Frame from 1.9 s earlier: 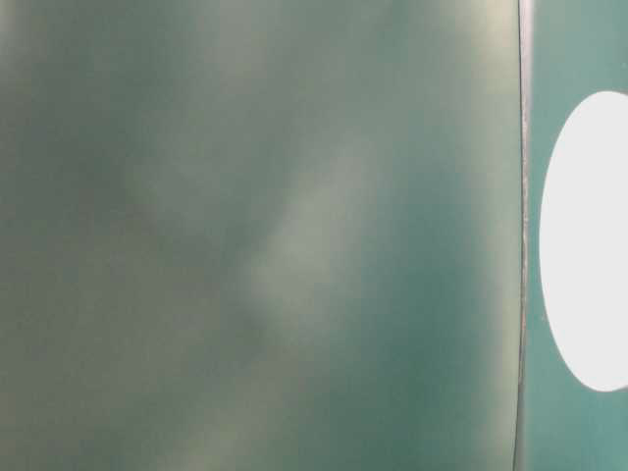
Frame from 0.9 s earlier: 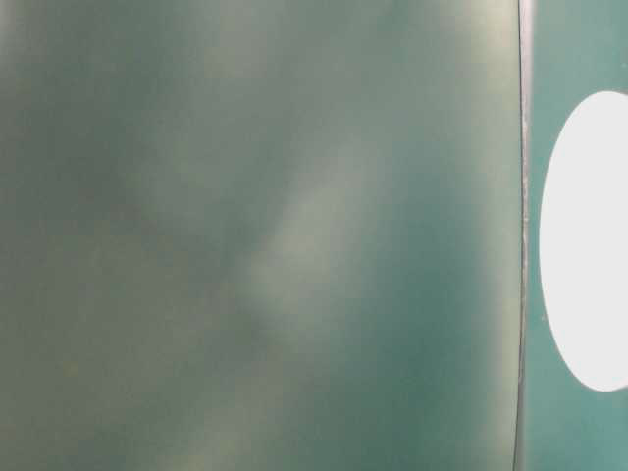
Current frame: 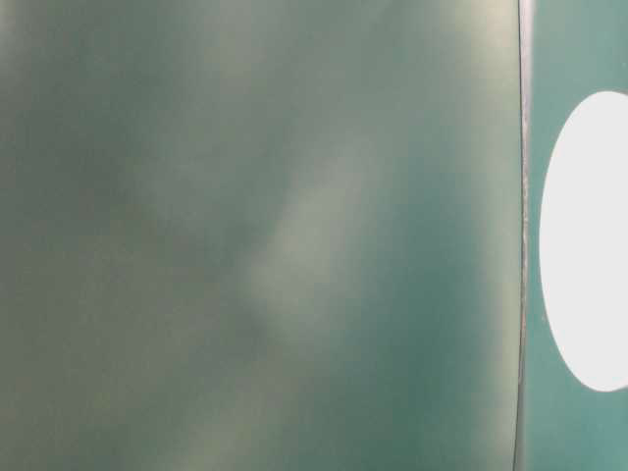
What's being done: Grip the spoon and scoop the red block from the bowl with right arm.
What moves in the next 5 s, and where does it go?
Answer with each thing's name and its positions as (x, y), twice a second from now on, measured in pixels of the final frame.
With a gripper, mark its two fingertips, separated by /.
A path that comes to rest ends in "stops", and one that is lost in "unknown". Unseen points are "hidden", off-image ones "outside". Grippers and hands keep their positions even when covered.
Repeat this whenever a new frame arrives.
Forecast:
red plastic spoon: hidden hidden hidden hidden hidden hidden hidden hidden (476, 33) (481, 50) (500, 105)
black robot gripper: outside outside outside outside outside outside outside outside outside (433, 22)/(441, 16) (450, 75)/(455, 70)

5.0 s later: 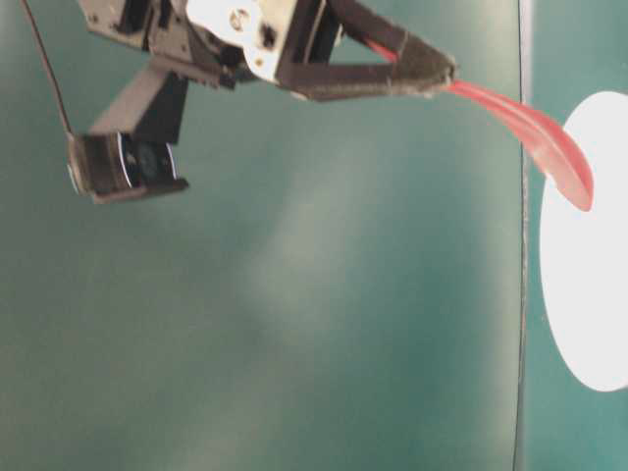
red plastic spoon: (500, 107) (544, 118) (576, 144) (580, 162) (584, 181) (588, 202) (573, 243) (565, 243) (475, 243) (381, 228) (324, 209)
small red-orange block: hidden hidden hidden hidden hidden hidden (625, 353) (620, 342) (500, 332) (385, 306) (322, 281)
black robot gripper: (450, 77)/(455, 72) (500, 96)/(502, 93) (540, 122)/(541, 120) (545, 141)/(546, 139) (550, 159)/(551, 157) (554, 179)/(555, 177) (542, 217)/(543, 215) (532, 216)/(536, 212) (454, 211)/(462, 204) (365, 191)/(378, 185) (306, 169)/(322, 163)

